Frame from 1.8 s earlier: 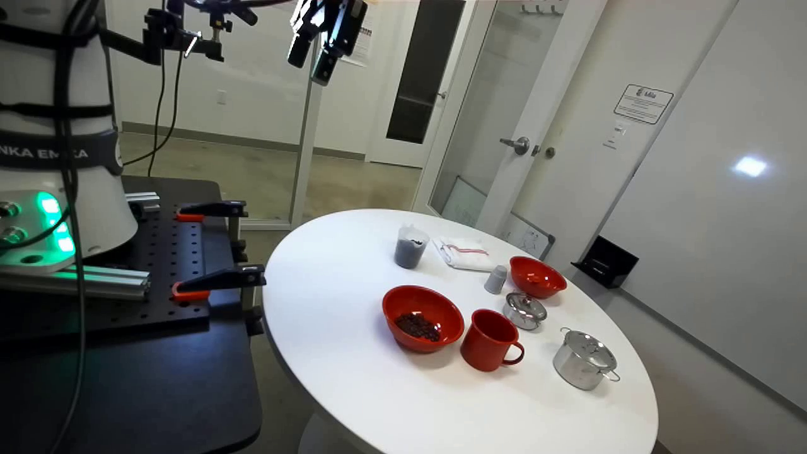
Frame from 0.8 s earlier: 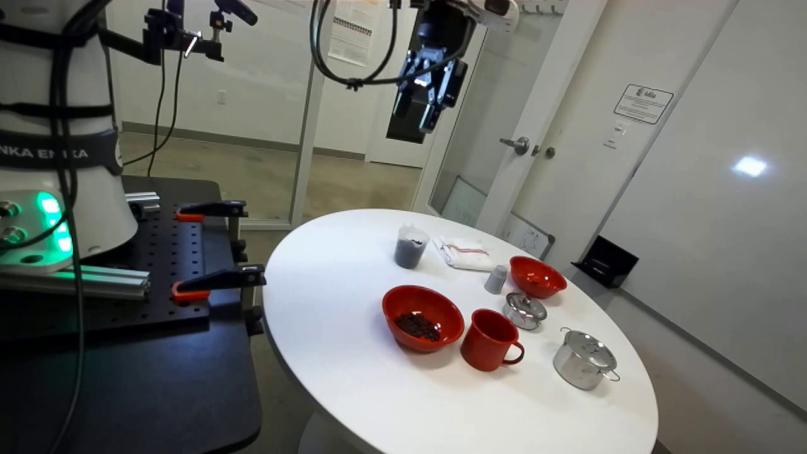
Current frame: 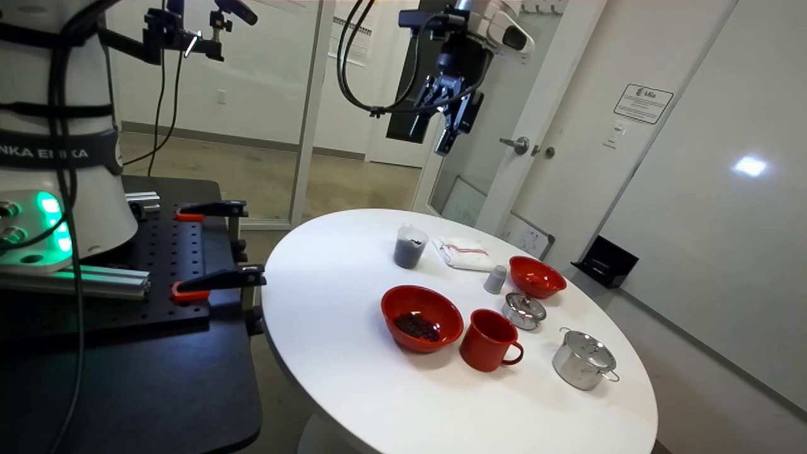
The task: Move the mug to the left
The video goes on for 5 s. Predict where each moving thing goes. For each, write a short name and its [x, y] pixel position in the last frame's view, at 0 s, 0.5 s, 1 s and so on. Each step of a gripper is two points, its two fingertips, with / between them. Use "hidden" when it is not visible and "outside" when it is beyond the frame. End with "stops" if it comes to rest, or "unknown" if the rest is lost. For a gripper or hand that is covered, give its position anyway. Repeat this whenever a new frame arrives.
red mug: [489, 340] [489, 340] [489, 340] [489, 340] [489, 340] [486, 338] [481, 327] [496, 311] [502, 285] [505, 256] [508, 227]
gripper: [441, 156]/[417, 141] [471, 191]/[450, 171] [500, 246]/[480, 221] [508, 283]/[489, 257] [503, 311]/[485, 282] [482, 320]/[470, 293] [467, 321]/[463, 310] [481, 307]/[480, 305] [516, 258]/[516, 256] [521, 232]/[521, 231] [512, 228]/[512, 227]

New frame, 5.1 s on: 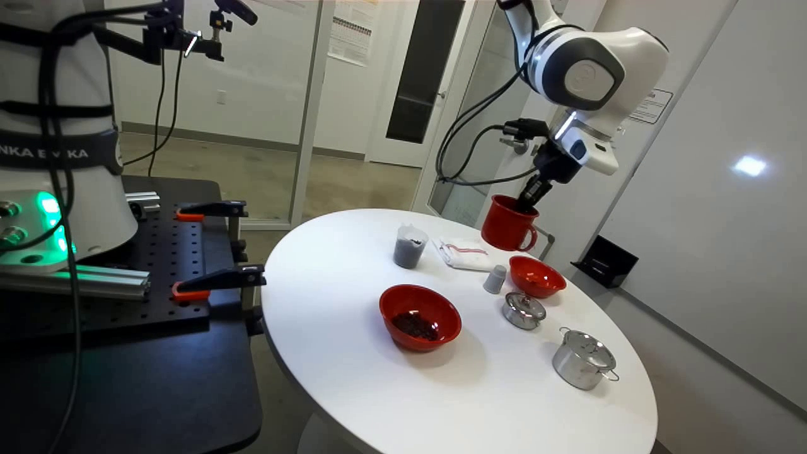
red mug: [508, 223] [490, 225] [491, 231] [481, 233] [475, 239] [483, 257] [464, 274] [460, 276] stops
gripper: [510, 226]/[511, 226] [495, 230]/[497, 230] [506, 239]/[508, 239] [491, 241]/[493, 241] [487, 250]/[489, 251] [505, 272]/[507, 273] [479, 286]/[481, 287] [472, 288]/[475, 289] [467, 285]/[480, 292] [462, 272]/[493, 286] [463, 253]/[497, 267]

